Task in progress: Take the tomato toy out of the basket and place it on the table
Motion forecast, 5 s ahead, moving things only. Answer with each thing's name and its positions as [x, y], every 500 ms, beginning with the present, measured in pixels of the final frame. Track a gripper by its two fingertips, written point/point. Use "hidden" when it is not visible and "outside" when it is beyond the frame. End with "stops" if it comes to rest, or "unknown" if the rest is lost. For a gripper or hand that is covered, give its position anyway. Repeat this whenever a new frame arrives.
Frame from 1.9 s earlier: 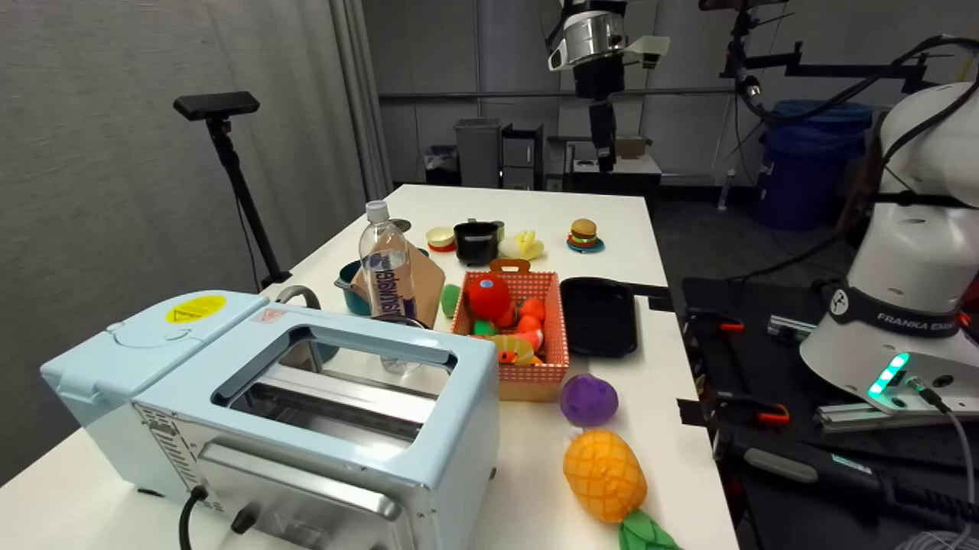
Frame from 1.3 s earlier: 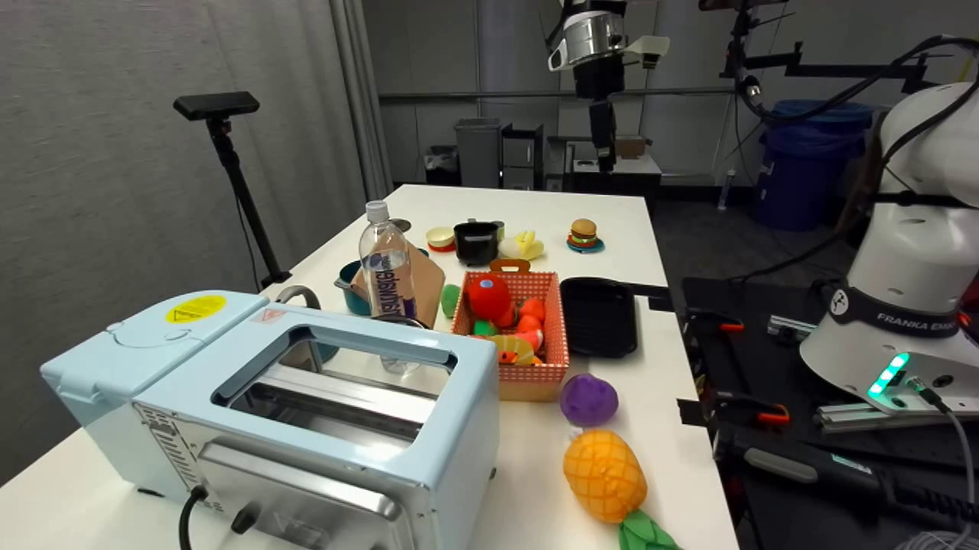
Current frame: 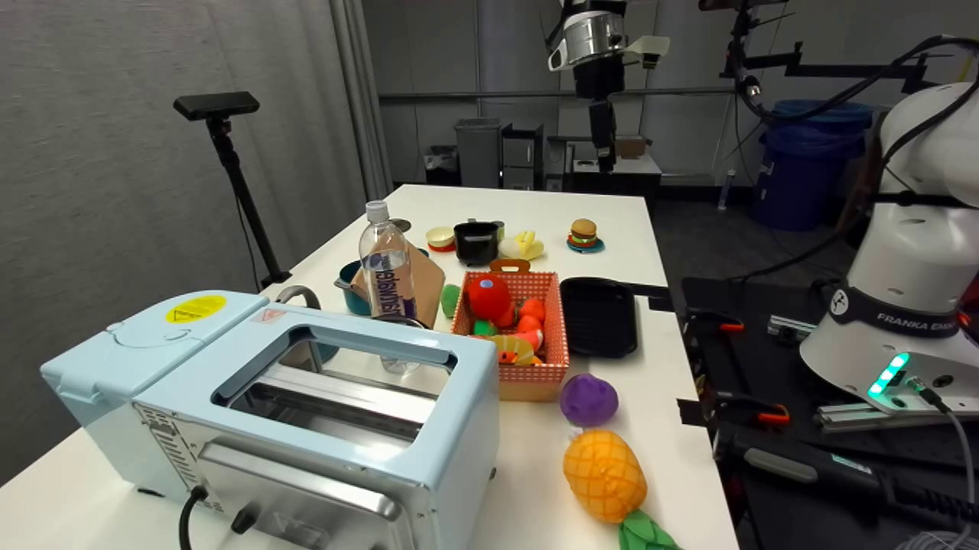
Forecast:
gripper: [610, 163]/[607, 171] [609, 164]/[607, 172] [608, 165]/[604, 173] [598, 163]/[590, 173] [594, 164]/[581, 175] stops

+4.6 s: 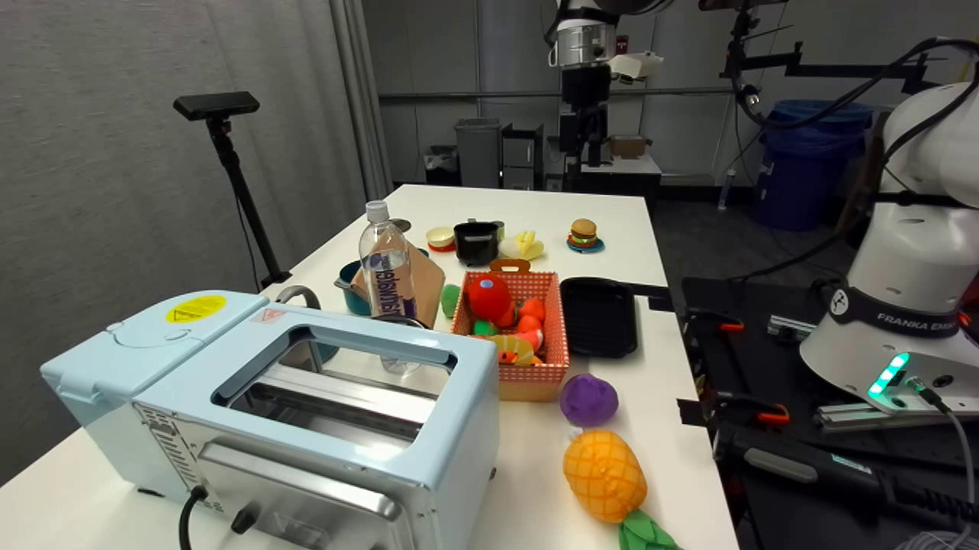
red plush tomato: [488, 296] [488, 296] [488, 296] [488, 296] [487, 296] [487, 295] [486, 295] [488, 297] [505, 286] [535, 264] [564, 241]
gripper: [593, 165]/[575, 177] [593, 166]/[576, 178] [583, 247]/[572, 272] [556, 298]/[548, 331] [519, 292]/[506, 322] [507, 286]/[490, 314] [499, 266]/[478, 289] [498, 274]/[480, 292] [494, 283]/[487, 290] [507, 267]/[504, 269] [556, 232]/[553, 234]

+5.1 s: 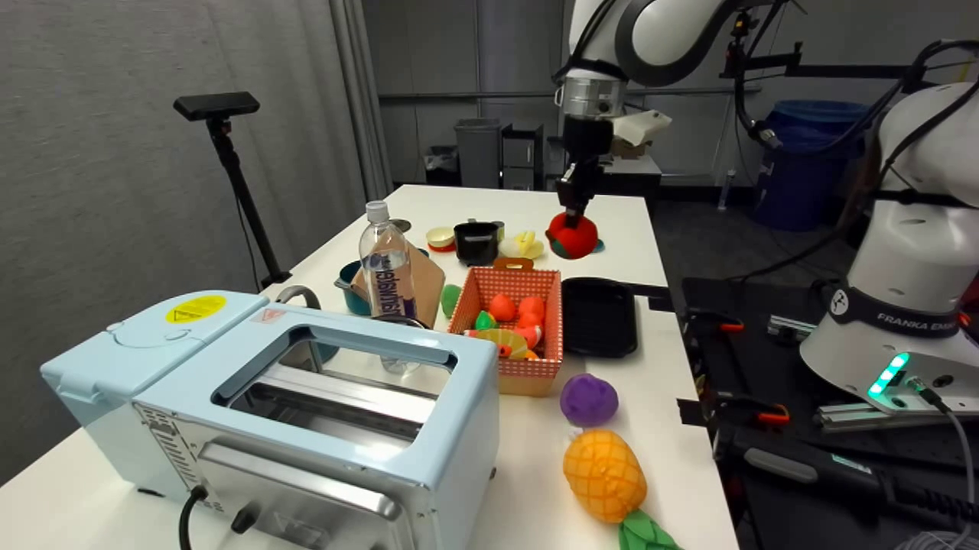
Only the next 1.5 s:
red plush tomato: [572, 235] [642, 238] [659, 296] [650, 357]
gripper: [574, 224]/[571, 226] [653, 208]/[646, 215] [697, 180]/[684, 199] [714, 174]/[703, 196]

